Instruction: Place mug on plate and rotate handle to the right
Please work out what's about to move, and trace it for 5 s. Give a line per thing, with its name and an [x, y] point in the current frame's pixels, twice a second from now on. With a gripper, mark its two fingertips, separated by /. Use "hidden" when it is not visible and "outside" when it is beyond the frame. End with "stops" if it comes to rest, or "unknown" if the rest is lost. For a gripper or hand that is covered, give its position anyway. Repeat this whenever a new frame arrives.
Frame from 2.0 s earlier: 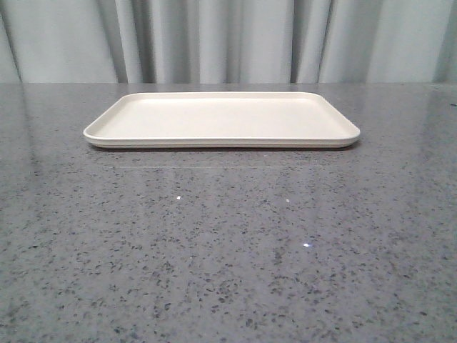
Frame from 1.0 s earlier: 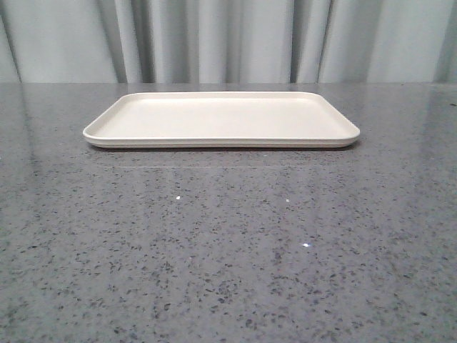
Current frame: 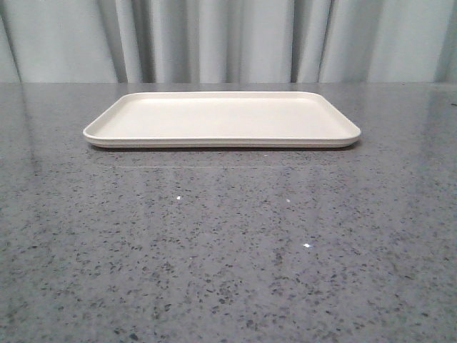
white smiley mug with black handle: hidden hidden hidden hidden hidden hidden hidden hidden [52, 63] [159, 62] [212, 82]
left gripper: outside outside outside outside outside outside outside outside outside [112, 45]/[125, 38] [171, 66]/[185, 60]

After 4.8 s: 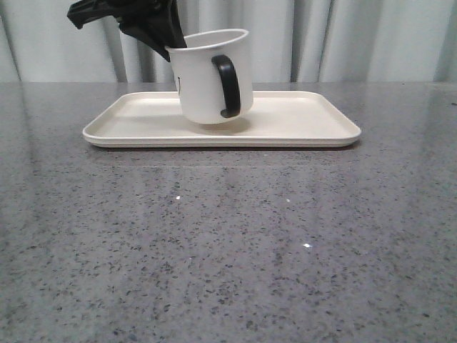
white smiley mug with black handle: [212, 77] [211, 89] [211, 91] [211, 91] [211, 91] [211, 91] [211, 91] [211, 91] [212, 90] [218, 82] [221, 82]
left gripper: [171, 62]/[184, 58] [170, 71]/[187, 63] [153, 32]/[185, 24] outside outside outside outside outside outside outside outside
right gripper: outside outside outside outside outside outside [246, 13]/[291, 11] [225, 56]/[267, 58] [235, 69]/[250, 69] [237, 60]/[245, 57] [230, 57]/[238, 53]

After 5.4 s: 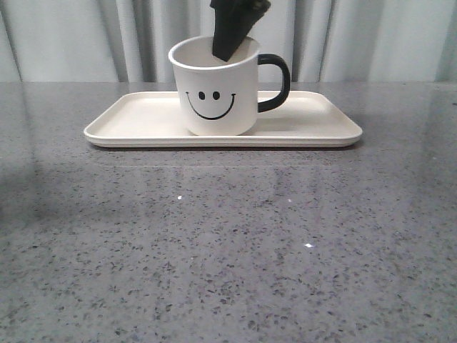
white smiley mug with black handle: [221, 86] [220, 85] [216, 88] [206, 91] stops
right gripper: [221, 59]/[231, 53] [218, 56]/[228, 50] [213, 49]/[222, 43] [208, 40]/[218, 34] outside outside outside outside outside outside outside

